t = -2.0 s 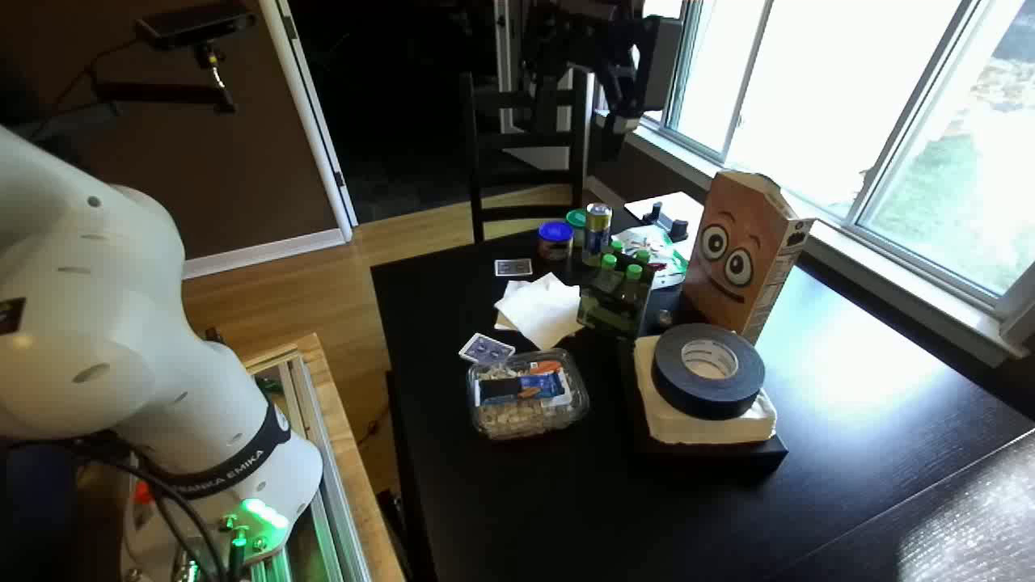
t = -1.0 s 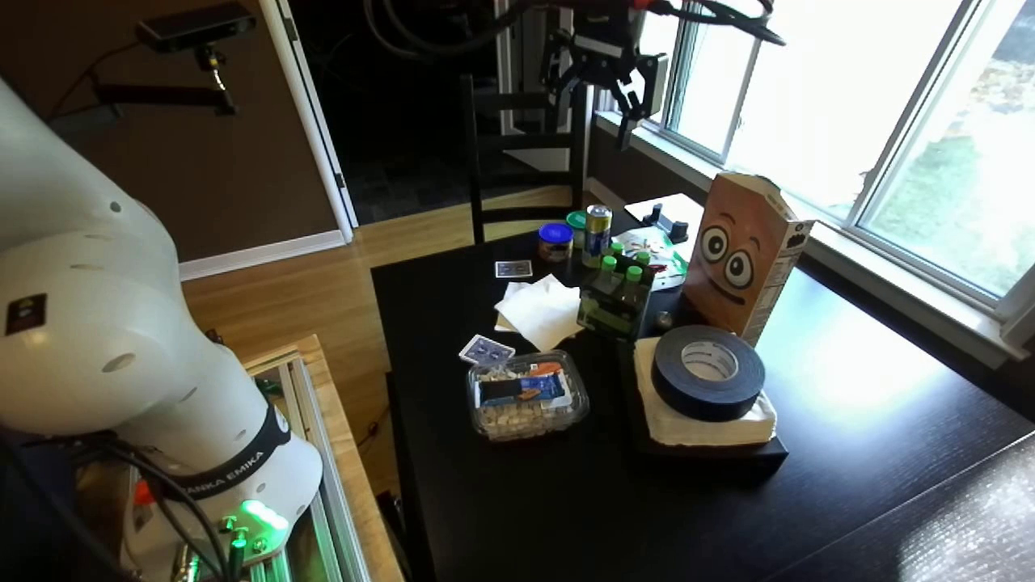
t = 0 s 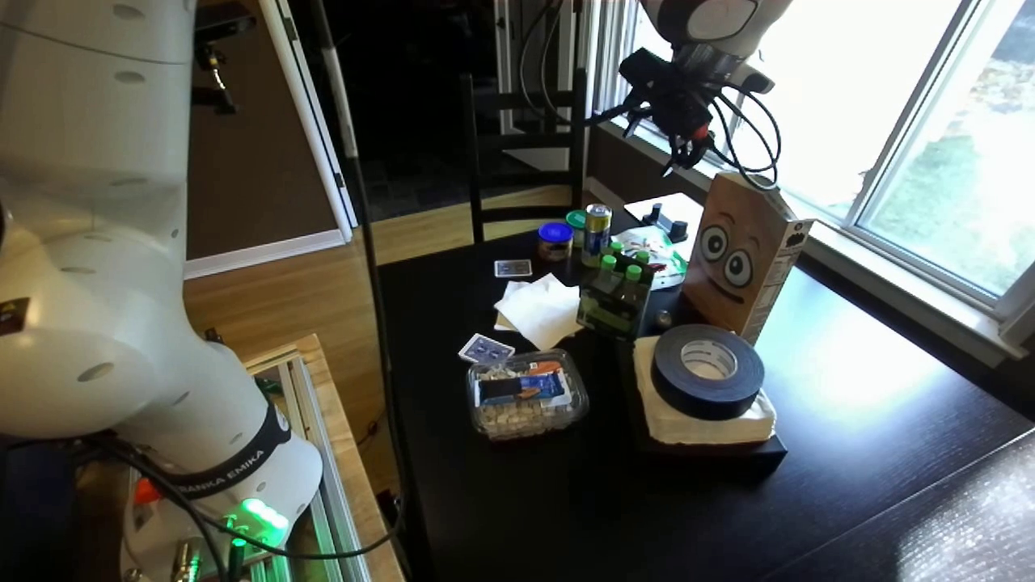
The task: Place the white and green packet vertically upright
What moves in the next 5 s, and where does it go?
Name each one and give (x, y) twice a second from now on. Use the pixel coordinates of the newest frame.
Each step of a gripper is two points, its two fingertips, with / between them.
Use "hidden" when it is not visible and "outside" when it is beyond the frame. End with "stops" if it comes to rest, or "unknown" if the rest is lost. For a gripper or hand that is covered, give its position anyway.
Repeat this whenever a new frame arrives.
gripper: (664, 174)/(630, 139) (680, 200)/(657, 165) (662, 251)/(644, 220) (675, 239)/(660, 206) (657, 256)/(649, 226) (660, 273)/(651, 245) (669, 286)/(657, 259) (672, 291)/(661, 267) (671, 265)/(658, 237) (665, 281)/(652, 253) (672, 280)/(658, 252)

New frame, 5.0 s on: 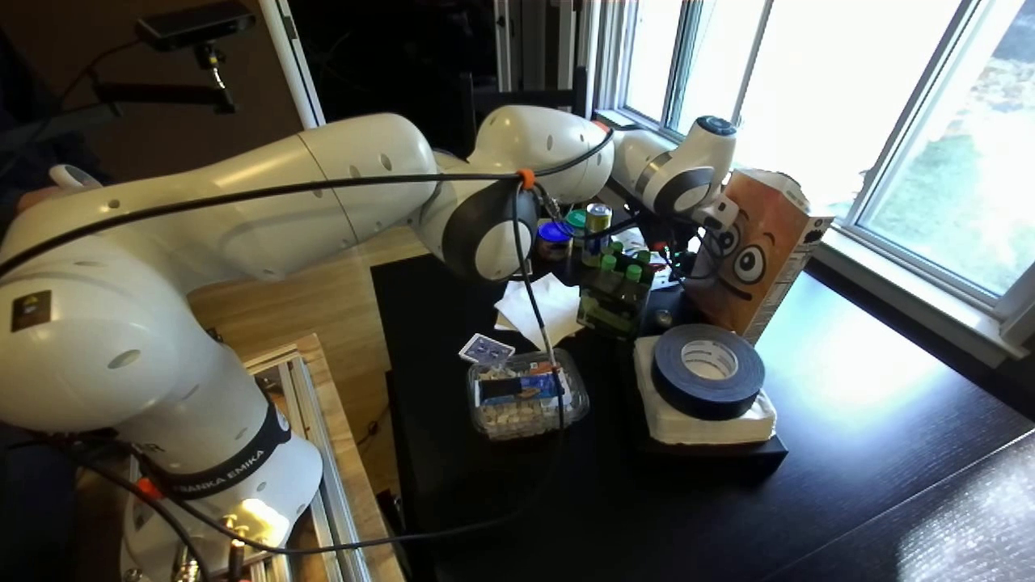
white and green packet: (644, 260) (644, 260) (644, 260) (644, 260) (644, 260) (644, 260) (644, 260) (642, 258) (643, 249) (644, 233) (646, 218)
gripper: (672, 280)/(658, 252) (676, 278)/(656, 252) (676, 281)/(657, 253) (670, 283)/(654, 255) (673, 284)/(658, 255) (676, 303)/(663, 276) (667, 293)/(658, 272) (661, 287)/(659, 282) (660, 281)/(660, 281) (667, 224)/(667, 223) (666, 182)/(666, 182)

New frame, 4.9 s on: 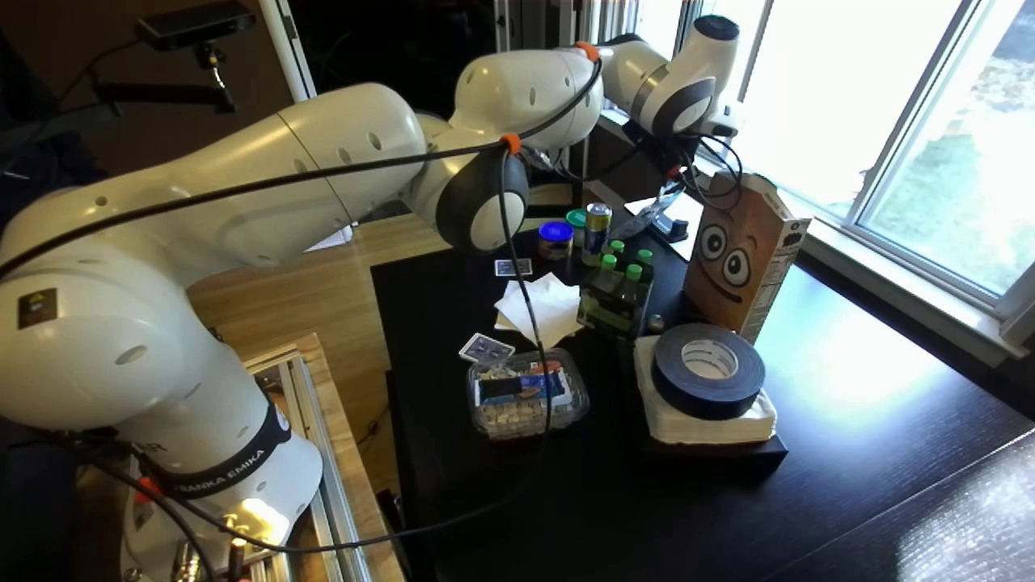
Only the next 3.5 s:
white and green packet: (645, 218) (650, 217) (636, 202) (650, 215) (649, 220) (666, 234) stops
gripper: (667, 187)/(667, 186) (654, 160)/(654, 159) (653, 150)/(653, 149) (662, 157)/(662, 157) (667, 179)/(666, 179) (665, 186)/(665, 186) (666, 192)/(658, 184) (672, 183)/(649, 163)

